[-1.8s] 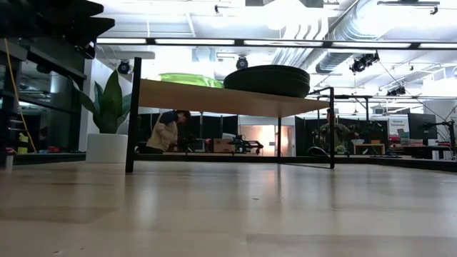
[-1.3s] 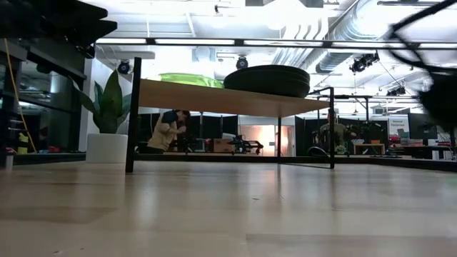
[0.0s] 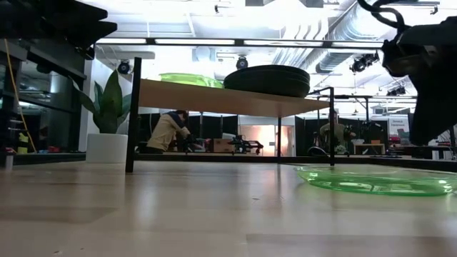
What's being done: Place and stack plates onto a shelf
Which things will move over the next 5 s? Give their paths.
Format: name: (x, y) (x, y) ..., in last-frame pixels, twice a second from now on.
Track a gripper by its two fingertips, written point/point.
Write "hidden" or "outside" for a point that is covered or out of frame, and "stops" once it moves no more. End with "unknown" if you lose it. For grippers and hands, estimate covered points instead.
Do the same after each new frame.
translucent green plate: (381, 180) (381, 180) (380, 180) (371, 180) (347, 175) (280, 127) (209, 32) (193, 32) (188, 58) (184, 75) (183, 79)
robot's right gripper: (412, 143)/(413, 143) (402, 143)/(417, 151) (412, 180)/(430, 185) (402, 180)/(414, 185) (391, 182)/(392, 182) (312, 125)/(312, 125) (238, 32)/(238, 32) (220, 33)/(220, 33) (218, 52)/(218, 52) (216, 58)/(216, 58) (208, 56)/(213, 61)

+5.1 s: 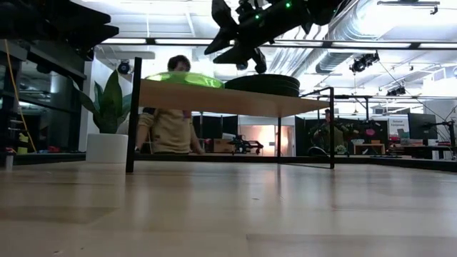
robot's left gripper: (112, 32)/(105, 25) (111, 33)/(105, 26) (112, 33)/(105, 26) (112, 33)/(105, 26) (114, 35)/(109, 29) (110, 48)/(110, 48) (104, 52)/(104, 52) (104, 58)/(104, 58) stops
robot's right gripper: (206, 53)/(213, 60) (236, 64)/(240, 66) (257, 92)/(258, 92) (268, 86)/(268, 86) (270, 58)/(270, 58) (296, 46)/(296, 46) (340, 84)/(340, 84) (345, 81)/(345, 81) (350, 74)/(350, 74) (358, 72)/(358, 72) (358, 73)/(358, 73)

